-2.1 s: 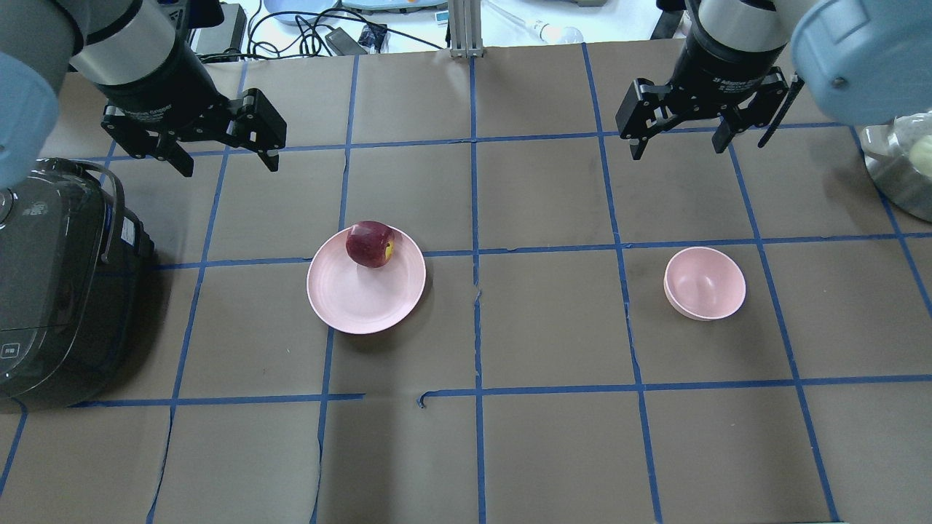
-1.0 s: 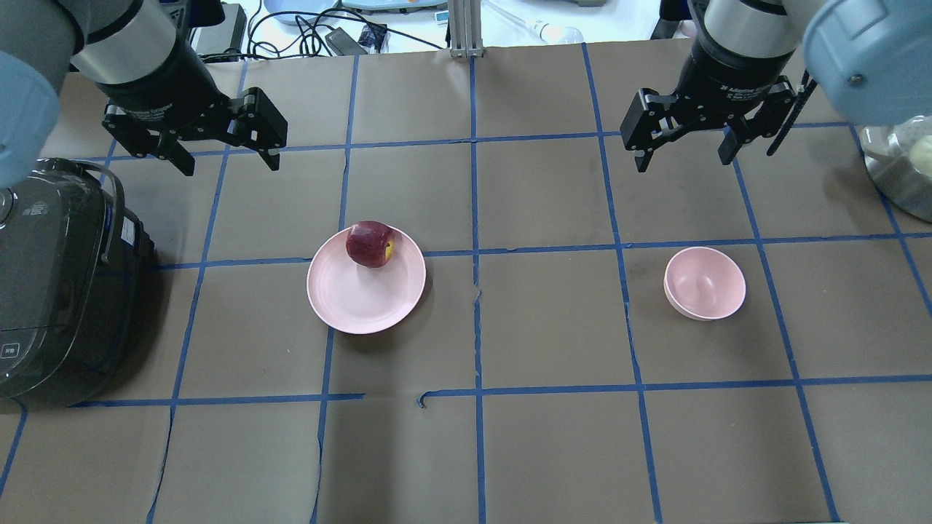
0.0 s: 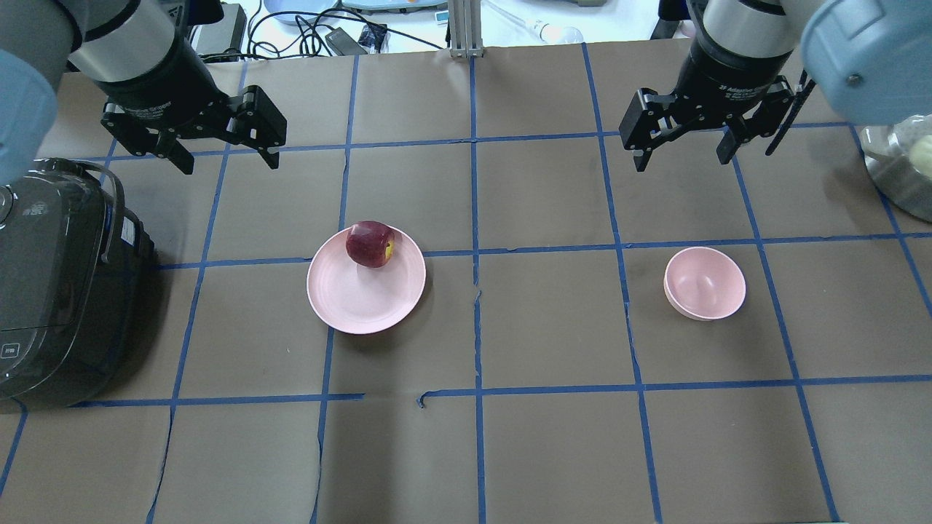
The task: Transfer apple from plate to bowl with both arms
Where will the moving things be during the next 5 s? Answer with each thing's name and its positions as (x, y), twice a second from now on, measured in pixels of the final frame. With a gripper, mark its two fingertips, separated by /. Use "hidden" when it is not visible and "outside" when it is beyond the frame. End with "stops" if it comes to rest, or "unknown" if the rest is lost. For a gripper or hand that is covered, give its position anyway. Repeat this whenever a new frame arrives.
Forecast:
small pink bowl: (705, 284) (705, 284) (705, 284) (705, 284) (705, 284) (705, 284) (702, 282) (698, 280) (691, 275) (648, 260) (587, 269)
robot's right gripper: (640, 166)/(716, 160) (641, 165)/(717, 159) (639, 164)/(715, 158) (653, 158)/(728, 154) (723, 178)/(788, 172) (731, 237)/(786, 231) (709, 267)/(758, 263) (715, 280)/(737, 278) (716, 277)/(719, 277) (671, 257)/(674, 257) (606, 275)/(609, 275)

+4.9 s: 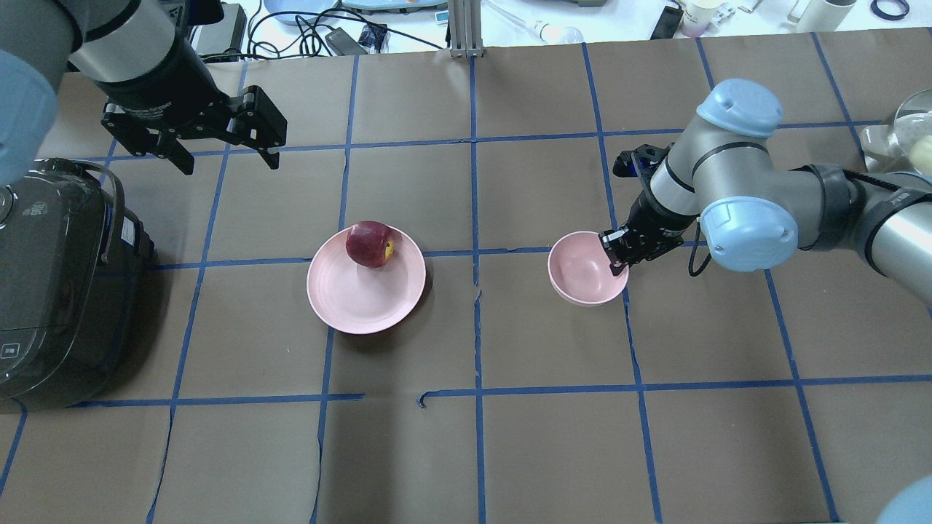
red apple: (370, 245) (370, 245) (370, 245) (370, 245) (370, 245) (370, 245) (370, 245) (370, 245) (369, 243) (423, 242) (486, 241)
small pink bowl: (588, 268) (580, 275) (571, 282) (563, 289) stops
robot's left gripper: (195, 168)/(274, 162) (195, 168)/(274, 162) (193, 167)/(271, 160) (197, 165)/(274, 159) (260, 180)/(327, 175) (316, 210)/(372, 209) (339, 226)/(390, 228) (347, 232)/(396, 237) (352, 238)/(391, 242) (360, 221)/(400, 223) (445, 208)/(489, 200)
robot's right gripper: (614, 269)/(617, 269) (585, 288)/(588, 288) (588, 288)/(597, 288) (574, 257)/(624, 261) (619, 207)/(683, 205) (647, 180)/(718, 177) (678, 168)/(753, 162) (685, 158)/(763, 152) (689, 156)/(768, 151) (690, 158)/(770, 152) (680, 171)/(759, 167)

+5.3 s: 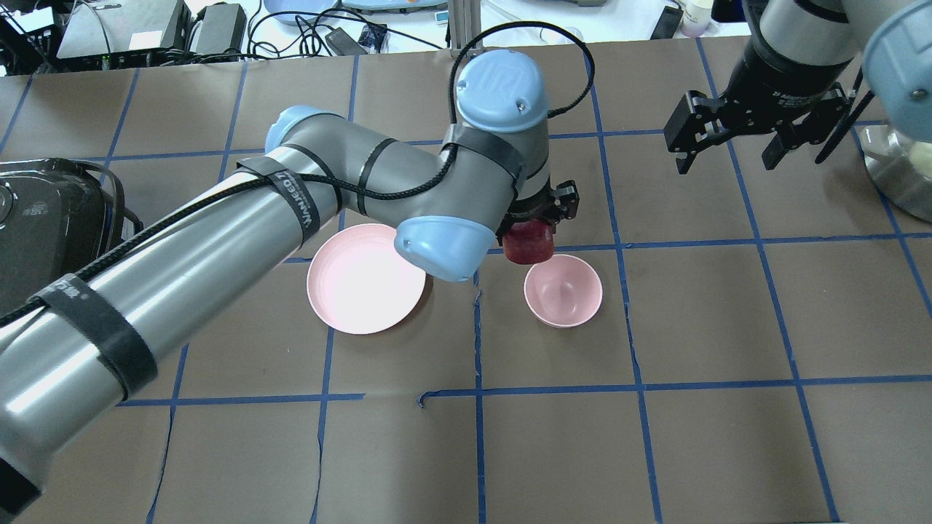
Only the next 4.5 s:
red apple: (529, 240) (562, 272) (567, 283) (566, 288) (564, 291) stops
robot's left gripper: (501, 237)/(546, 226) (534, 268)/(578, 258) (539, 280)/(582, 272) (537, 280)/(579, 273) (534, 282)/(577, 275) (531, 280)/(584, 271) (507, 248)/(564, 238) (393, 194)/(454, 186) (253, 172)/(321, 166) (217, 178)/(292, 171)
robot's right gripper: (682, 168)/(761, 165) (715, 159)/(795, 160) (730, 160)/(811, 162) (731, 162)/(812, 165) (731, 162)/(812, 164) (731, 160)/(812, 163) (730, 161)/(811, 164) (702, 168)/(782, 168) (634, 186)/(713, 184) (633, 179)/(712, 179)

